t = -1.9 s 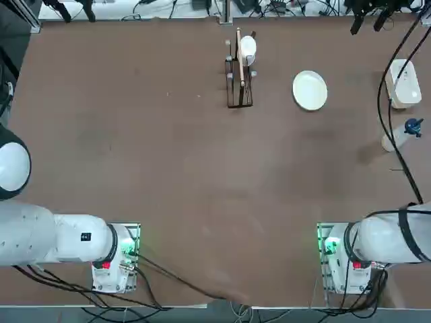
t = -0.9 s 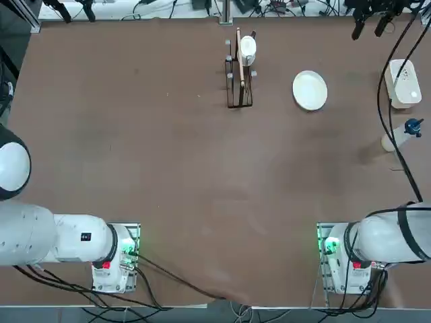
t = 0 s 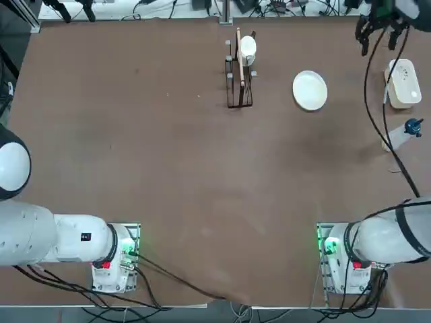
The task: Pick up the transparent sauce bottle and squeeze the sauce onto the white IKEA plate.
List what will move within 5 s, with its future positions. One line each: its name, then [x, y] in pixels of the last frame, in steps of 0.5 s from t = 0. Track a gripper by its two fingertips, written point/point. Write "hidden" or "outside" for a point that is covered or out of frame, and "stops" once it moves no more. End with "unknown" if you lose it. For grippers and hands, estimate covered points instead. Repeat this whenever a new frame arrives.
transparent sauce bottle with blue cap: [401, 136] [401, 136] [401, 136] [401, 136] [401, 136] [401, 136] [401, 136] [401, 136] [400, 132] [392, 108] [370, 82]
right gripper: [364, 55]/[391, 49] [361, 69]/[385, 61] [383, 83]/[395, 69] [384, 98]/[397, 84] [386, 121]/[399, 105] [390, 132]/[402, 115] [398, 137]/[408, 119] [407, 145]/[414, 126] [409, 140]/[412, 125] [401, 114]/[403, 100] [380, 85]/[380, 71]

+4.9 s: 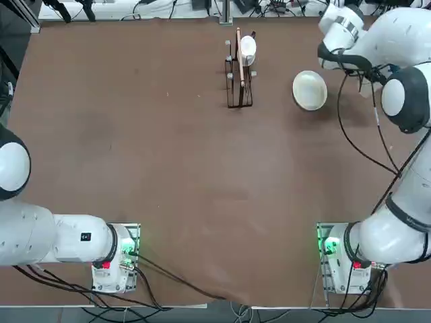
transparent sauce bottle with blue cap: [376, 82] [349, 82] [320, 85] [301, 90] [293, 94] [286, 98] [286, 96] [290, 93] [295, 90] [300, 88] [307, 87]
right gripper: [387, 85]/[387, 71] [362, 84]/[360, 70] [333, 87]/[329, 73] [312, 92]/[308, 77] [303, 97]/[299, 82] [294, 102]/[290, 87] [292, 102]/[286, 86] [294, 101]/[286, 85] [299, 99]/[290, 83] [304, 98]/[296, 82] [311, 99]/[303, 83]

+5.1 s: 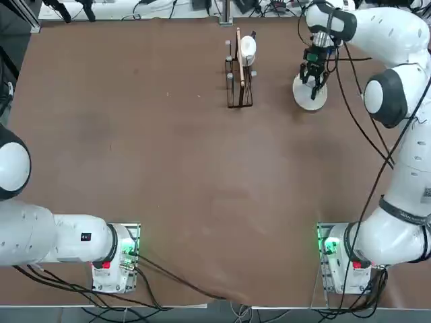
transparent sauce bottle with blue cap: [309, 87] [308, 95] [305, 95] [301, 92] [298, 89] [298, 86] [301, 82] [306, 78] [316, 78] [336, 90] [362, 107]
right gripper: [313, 99]/[304, 83] [313, 107]/[303, 90] [310, 106]/[300, 90] [306, 103]/[297, 86] [302, 99]/[293, 83] [304, 93]/[296, 78] [309, 86]/[301, 72] [316, 79]/[309, 66] [327, 78]/[322, 66] [350, 90]/[347, 77] [374, 110]/[373, 96]

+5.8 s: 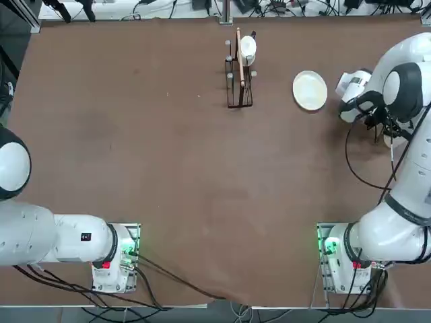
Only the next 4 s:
right gripper: [411, 139]/[412, 124] [410, 142]/[413, 126] [404, 147]/[411, 124] [395, 139]/[404, 118] [377, 116]/[383, 98] [360, 94]/[358, 80] [350, 85]/[346, 80] [337, 65]/[354, 69] [343, 42]/[365, 47]

